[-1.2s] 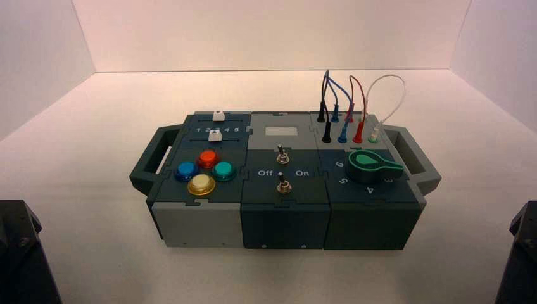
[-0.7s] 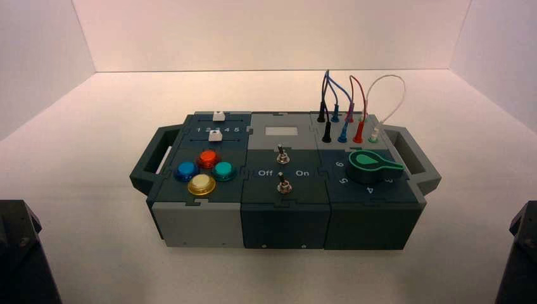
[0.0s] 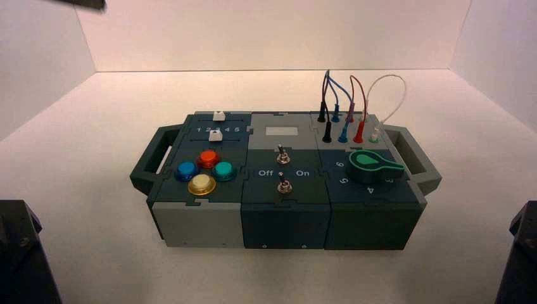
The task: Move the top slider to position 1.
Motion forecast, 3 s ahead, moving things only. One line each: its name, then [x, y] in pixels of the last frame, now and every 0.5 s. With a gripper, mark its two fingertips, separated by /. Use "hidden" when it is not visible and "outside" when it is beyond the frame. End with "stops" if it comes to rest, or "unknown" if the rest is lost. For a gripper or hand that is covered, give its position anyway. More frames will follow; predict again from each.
robot's left gripper: outside [113, 39]/[113, 39] [116, 48]/[116, 48] [117, 51]/[117, 51] stops
robot's right gripper: outside [354, 2]/[355, 2] [287, 58]/[287, 59] [248, 97]/[248, 97] [236, 109]/[237, 109] [227, 114]/[227, 114] [210, 116]/[211, 116]

